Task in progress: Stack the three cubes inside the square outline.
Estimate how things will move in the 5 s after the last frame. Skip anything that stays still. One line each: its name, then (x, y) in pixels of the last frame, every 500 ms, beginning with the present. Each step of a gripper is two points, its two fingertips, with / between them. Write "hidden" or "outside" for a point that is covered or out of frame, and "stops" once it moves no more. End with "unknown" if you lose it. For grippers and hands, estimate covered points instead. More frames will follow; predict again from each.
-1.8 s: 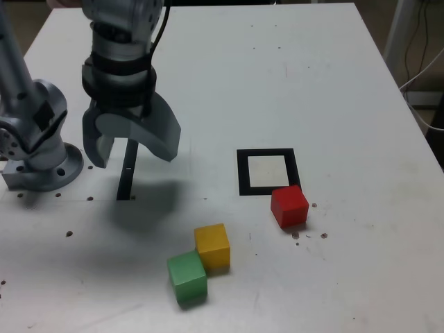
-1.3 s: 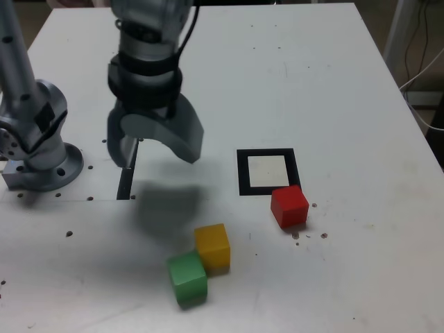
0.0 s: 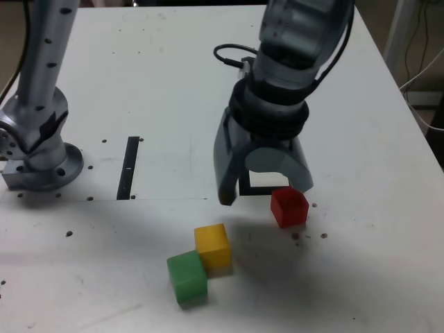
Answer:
red cube: (289, 206) (289, 206) (289, 206) (287, 198) (284, 188) (278, 169) (270, 145) (266, 156) (266, 164) (266, 164) hidden
gripper: (291, 198)/(227, 191) (306, 209)/(247, 204) (298, 222)/(264, 219) (292, 227)/(272, 224) (289, 221)/(269, 218) (271, 172)/(250, 167) (275, 165)/(255, 160) (272, 176)/(252, 171) (303, 190)/(247, 175) (301, 177)/(242, 164) (283, 183)/(220, 158)

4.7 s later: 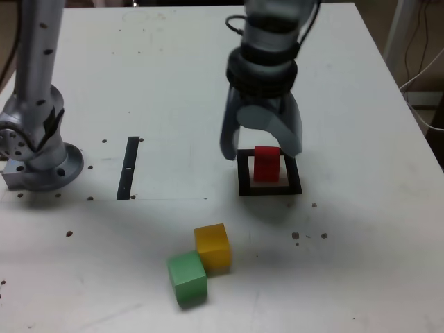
yellow cube: (212, 247) (212, 247) (212, 247) (212, 247) (212, 247) (212, 247) (211, 239) (220, 201) (246, 144) (254, 128) (258, 133)
gripper: (297, 162)/(236, 150) (274, 201)/(211, 171) (250, 230)/(195, 187) (253, 258)/(203, 213) (235, 256)/(203, 226) (227, 247)/(211, 232) (226, 243)/(210, 228) (239, 198)/(221, 186) (275, 132)/(252, 129) (256, 121)/(235, 120) (272, 127)/(251, 127)

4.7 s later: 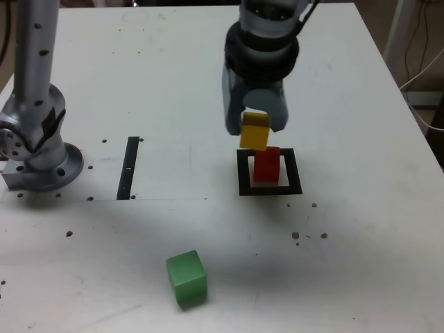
yellow cube: (255, 131) (260, 135) (266, 139) (270, 142) stops
gripper: (263, 124)/(242, 123) (275, 129)/(254, 129) (309, 131)/(250, 129) (304, 129)/(243, 127) (268, 129)/(201, 119) (233, 201)/(166, 168) (222, 261)/(167, 211) (218, 294)/(172, 236) (199, 305)/(170, 264) (187, 279)/(175, 262) (187, 279)/(175, 262)

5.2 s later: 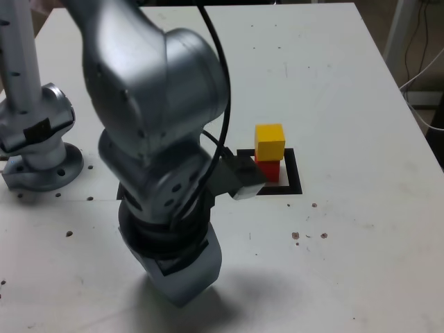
green cube: hidden (201, 182) (230, 141) (252, 125) (265, 123) (270, 125) stops
gripper: (184, 279)/(172, 262) (209, 203)/(192, 190) (238, 151)/(218, 145) (259, 125)/(239, 122) (270, 131)/(251, 129) (275, 132)/(256, 130) (315, 132)/(252, 126) (309, 120)/(245, 114) (249, 98)/(183, 90) (166, 128)/(101, 115) (158, 169)/(95, 156)

